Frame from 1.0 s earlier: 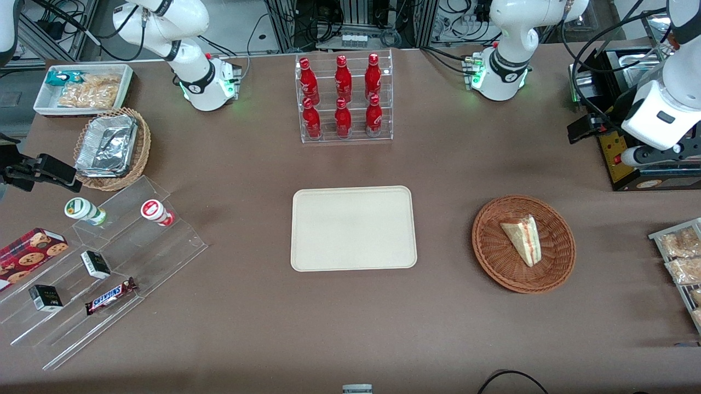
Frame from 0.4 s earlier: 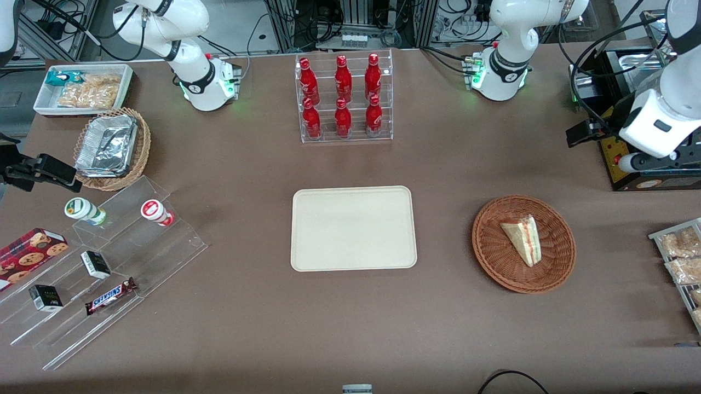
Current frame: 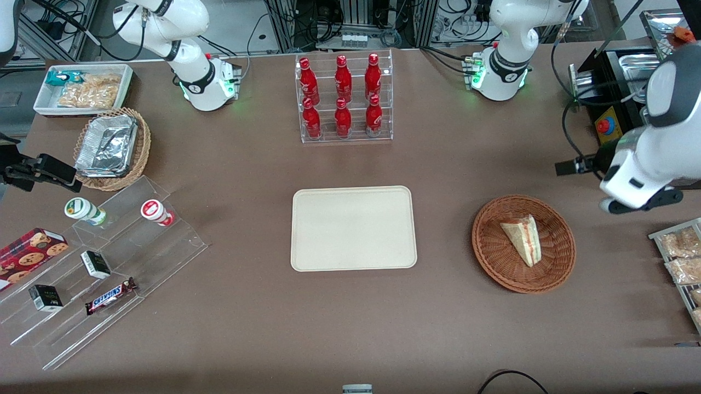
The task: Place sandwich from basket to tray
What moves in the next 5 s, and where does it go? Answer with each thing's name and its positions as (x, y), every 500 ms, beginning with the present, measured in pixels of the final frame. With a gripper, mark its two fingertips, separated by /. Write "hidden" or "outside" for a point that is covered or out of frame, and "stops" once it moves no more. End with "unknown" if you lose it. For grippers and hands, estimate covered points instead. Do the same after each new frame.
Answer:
wrapped triangular sandwich: (524, 239) (524, 239) (524, 239) (513, 241) (496, 245) (460, 245) (390, 231) (355, 223) (349, 222) stops
gripper: (558, 170)/(598, 161) (529, 219)/(559, 205) (509, 231)/(534, 217) (508, 231)/(529, 219) (518, 232)/(527, 227) (451, 229)/(457, 227) (373, 211)/(378, 210) (349, 206)/(356, 205) (340, 212)/(366, 207) (351, 225)/(382, 217) (426, 220)/(462, 209)

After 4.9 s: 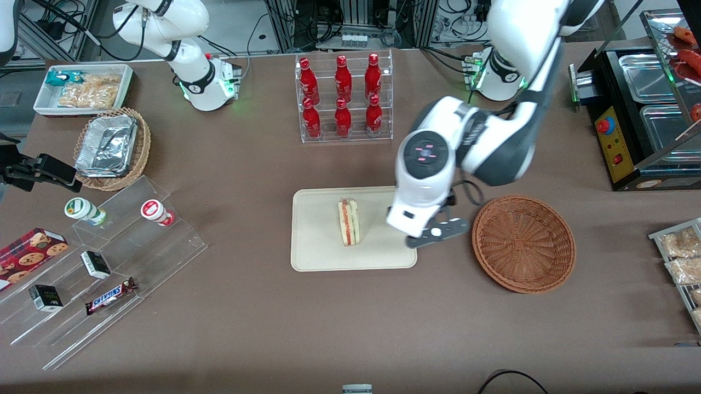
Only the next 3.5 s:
gripper: (405, 221)/(440, 210) (523, 199)/(563, 190) (580, 165)/(622, 153) (578, 158)/(622, 148) (584, 138)/(630, 127) (584, 135)/(631, 126) stops

